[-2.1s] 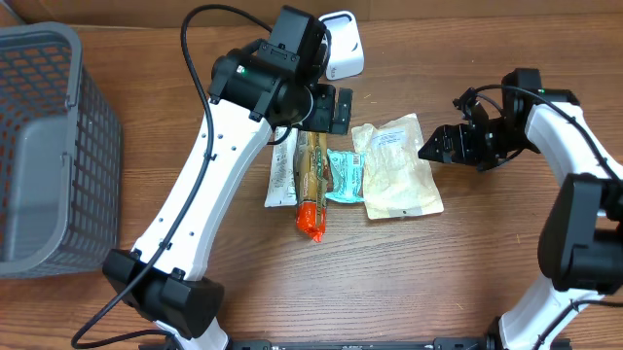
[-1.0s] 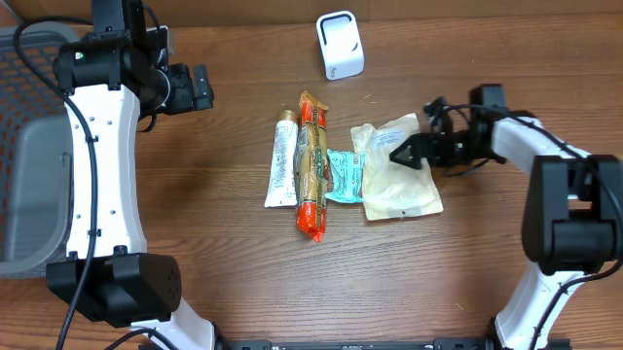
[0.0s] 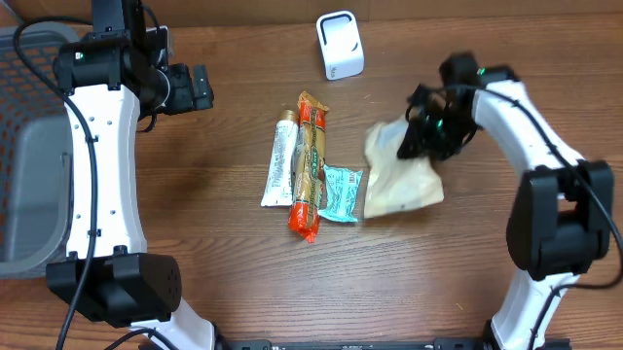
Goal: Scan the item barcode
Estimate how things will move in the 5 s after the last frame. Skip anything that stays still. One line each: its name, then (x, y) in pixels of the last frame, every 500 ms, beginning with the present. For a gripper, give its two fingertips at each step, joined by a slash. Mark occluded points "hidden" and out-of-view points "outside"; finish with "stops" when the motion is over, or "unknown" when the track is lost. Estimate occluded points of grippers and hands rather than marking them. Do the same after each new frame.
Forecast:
beige and brown snack pouch: (402, 169) (439, 173) (436, 167) (421, 171) (422, 165) (422, 165) (422, 165) (415, 166) (392, 172) (414, 169) (431, 129)
robot's right gripper: (404, 154)/(409, 155) (458, 154)/(465, 153) (437, 144)/(443, 143) (388, 160)/(416, 158) (359, 163)/(393, 161) (378, 137)/(404, 141) (454, 142)/(475, 151) (424, 152)/(441, 155) (395, 166)/(395, 166) (417, 164)/(417, 164) (439, 110)/(439, 110)

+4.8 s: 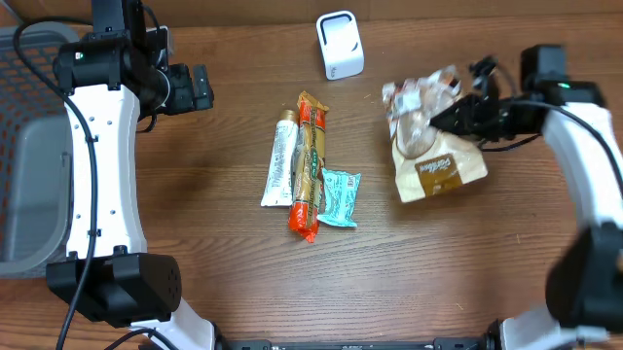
beige and brown snack pouch: (431, 135) (430, 119) (414, 86) hidden hidden (361, 38) (358, 39) (419, 66) (480, 94) (528, 120) (526, 140)
robot's right gripper: (433, 121)/(433, 121) (434, 109)/(434, 109) (413, 71)/(413, 71) (395, 32)/(395, 32) (377, 23)/(377, 23) (360, 34)/(360, 34) (359, 42)/(359, 42) (369, 29)/(369, 29) (488, 55)/(488, 55) (543, 116)/(543, 116) (538, 147)/(552, 189)

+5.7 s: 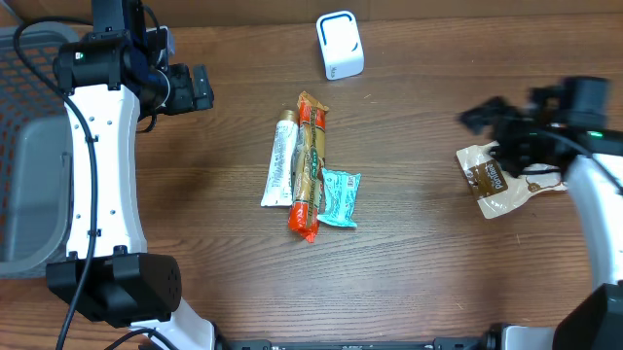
small teal packet: (340, 198) (340, 198) (359, 195) (392, 191) (392, 191) (384, 191) (378, 178) (385, 136) (392, 113) (391, 64) (380, 6)
robot's right gripper: (449, 120)/(477, 149) (333, 172)/(338, 175) (335, 210)/(344, 213) (381, 179)/(403, 187) (409, 176)/(440, 196) (387, 184)/(402, 200) (393, 185)/(394, 186) (401, 135)/(402, 135) (408, 119)/(408, 119) (423, 48)/(424, 48) outside

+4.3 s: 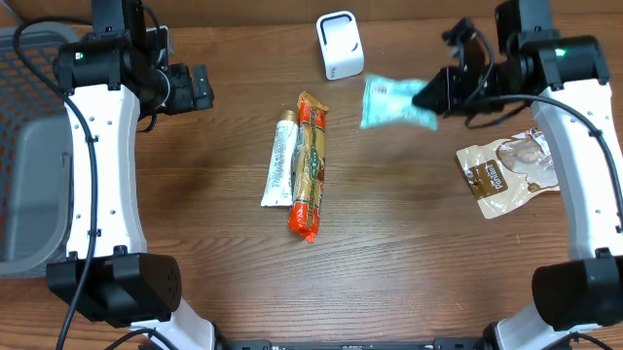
small teal packet: (398, 102) (380, 6) hidden hidden (358, 10) hidden hidden hidden (521, 124) hidden hidden
robot's right gripper: (418, 97)/(418, 97) (401, 4)/(402, 3) outside (363, 11)/(363, 11) (363, 10)/(363, 10) (364, 11)/(364, 11) (361, 35)/(361, 34) (500, 85)/(500, 85) (531, 159)/(541, 174) (564, 128)/(587, 162) (398, 99)/(435, 110)

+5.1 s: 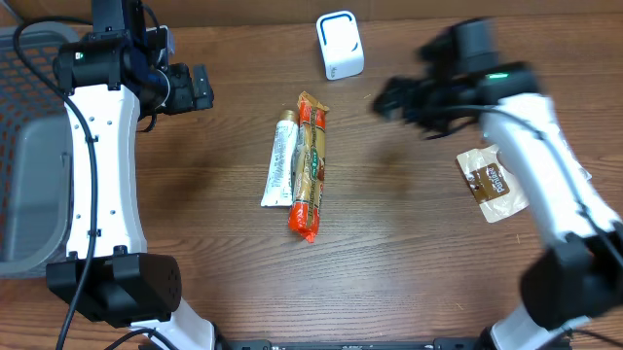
spaghetti pack with orange ends: (309, 166) (309, 166) (309, 166) (312, 170) (323, 181) (333, 183) (331, 183) (337, 179) (340, 173) (370, 119) (389, 98)
robot's right gripper: (361, 115)/(398, 122) (297, 177)/(334, 176) (298, 193)/(323, 190) (324, 195)/(329, 194) (337, 201)/(345, 198) (362, 197)/(385, 193) (322, 219)/(350, 192) (352, 207)/(356, 205) (348, 203)/(352, 201) (374, 162)/(378, 161) (386, 151)/(388, 148)

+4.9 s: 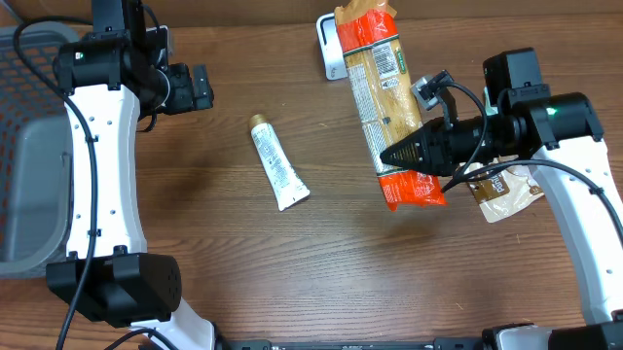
spaghetti pack with orange ends: (387, 104) (394, 74) (394, 37) (390, 30) (386, 31) (379, 25) (373, 19) (360, 15) (358, 35) (486, 72) (569, 124)
robot's right gripper: (385, 156)/(388, 153) (390, 116)/(397, 114) (399, 45)/(405, 44) (399, 57)/(402, 53) (419, 57)/(423, 54) (412, 56)/(416, 53) (404, 55)/(407, 51) (387, 29)/(392, 27) (352, 69)/(357, 64) (502, 70)/(508, 74) (528, 136)/(530, 142)

